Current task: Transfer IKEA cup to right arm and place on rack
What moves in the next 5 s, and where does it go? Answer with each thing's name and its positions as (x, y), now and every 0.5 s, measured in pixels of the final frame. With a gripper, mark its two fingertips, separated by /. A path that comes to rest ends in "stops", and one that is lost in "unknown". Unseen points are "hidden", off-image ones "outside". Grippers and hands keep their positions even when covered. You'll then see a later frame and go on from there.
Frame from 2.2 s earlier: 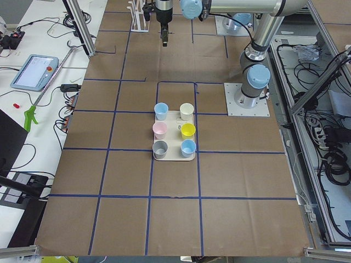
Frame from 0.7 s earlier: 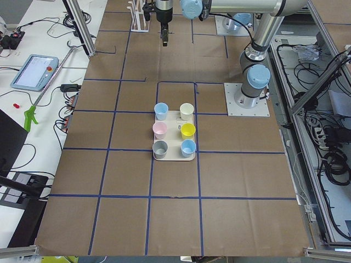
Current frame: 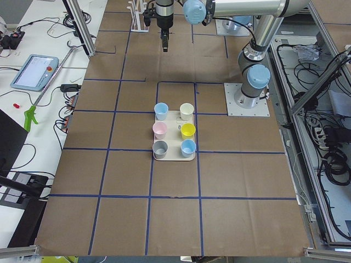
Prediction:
light blue cup: (161, 111) (161, 111) (161, 111) (161, 111) (161, 111) (161, 111) (161, 111) (156, 101) (144, 78) (132, 56) (128, 30)
robot's left gripper: (166, 52)/(166, 41) (168, 73)/(169, 60) (167, 88)/(168, 76) (161, 101)/(163, 89) (163, 110)/(164, 98) (166, 112)/(167, 101) (166, 108)/(166, 107) (159, 102)/(159, 102) (146, 86)/(147, 86) (133, 52)/(134, 52) (132, 25)/(132, 24)
robot's right gripper: outside outside/(160, 3) outside/(163, 3) outside/(166, 6) outside/(166, 7) stops

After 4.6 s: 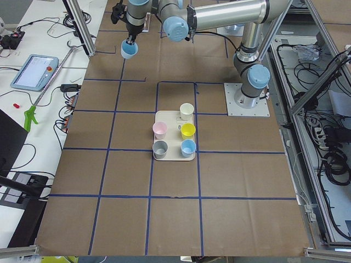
light blue cup: (129, 50) (128, 25) (137, 18) (145, 16) (151, 17) (153, 17) stops
robot's left gripper: (132, 44)/(132, 44) (133, 20)/(133, 20) (143, 13)/(143, 12) (155, 12)/(155, 12) (159, 14)/(159, 14) (160, 14)/(161, 13) (161, 13)/(161, 13) (160, 13)/(161, 13) (160, 13)/(161, 13) (158, 15)/(162, 11) (155, 18)/(165, 7)
robot's right gripper: outside/(166, 8) outside/(166, 9) outside/(166, 11) outside/(166, 12) (157, 2)/(164, 14) (152, 6)/(160, 18) (150, 8)/(157, 20) (149, 10)/(157, 22) stops

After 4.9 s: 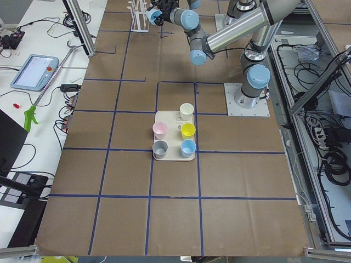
light blue cup: (154, 16) (147, 10) hidden hidden hidden hidden (128, 2) (129, 6) (130, 10) stops
robot's left gripper: (156, 17)/(165, 7) (151, 25)/(161, 12) (142, 40)/(147, 25) (144, 46)/(145, 32) (161, 44)/(160, 32) (173, 46)/(172, 34) (187, 69)/(187, 57) (194, 90)/(194, 77) (190, 103)/(190, 91) (187, 111)/(188, 99) (187, 113)/(187, 101)
robot's right gripper: (149, 13)/(155, 21) (144, 8)/(149, 16) outside/(139, 1) outside outside outside (125, 0)/outside (126, 3)/outside (126, 4)/outside (126, 2)/outside outside

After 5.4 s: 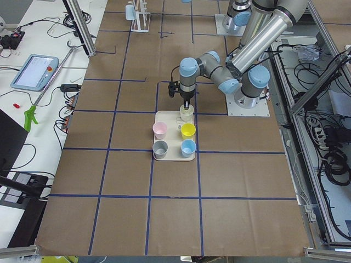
cream cup: (186, 112) (171, 97) (156, 82) (141, 66) (138, 32) (140, 17) (146, 17) (151, 18) (155, 19) stops
robot's left gripper: (186, 110)/(186, 105) (179, 106)/(179, 106) (162, 90)/(162, 90) (144, 59)/(144, 59) (138, 21)/(138, 21) (145, 12)/(146, 12) (155, 15)/(155, 14) (161, 16)/(162, 16) stops
robot's right gripper: outside outside outside outside/(159, 5) outside/(161, 8) outside/(162, 10) outside/(162, 13) (155, 1)/(162, 15) (158, 5)/(165, 19) (158, 9)/(166, 22) (155, 10)/(163, 23)

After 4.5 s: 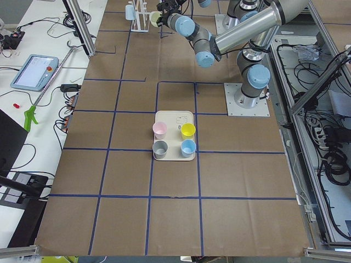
cream cup: (156, 19) (156, 19) (156, 19) (156, 19) (156, 19) (155, 18) (154, 16) (148, 11) (140, 4) hidden hidden
robot's left gripper: (162, 16)/(162, 16) (162, 16)/(162, 16) (162, 16)/(162, 15) (162, 16)/(162, 15) (162, 16)/(162, 15) (160, 17)/(163, 14) (157, 20)/(167, 10) (149, 29)/(159, 16) (137, 40)/(143, 24) (143, 45)/(142, 30) (159, 41)/(158, 29)
robot's right gripper: (158, 9)/(166, 22) (155, 10)/(164, 23) (151, 12)/(160, 25) (150, 13)/(159, 26) (150, 15)/(158, 25) (151, 15)/(157, 24) (150, 14)/(157, 24) (144, 10)/(151, 19) (137, 1)/(143, 10) outside outside

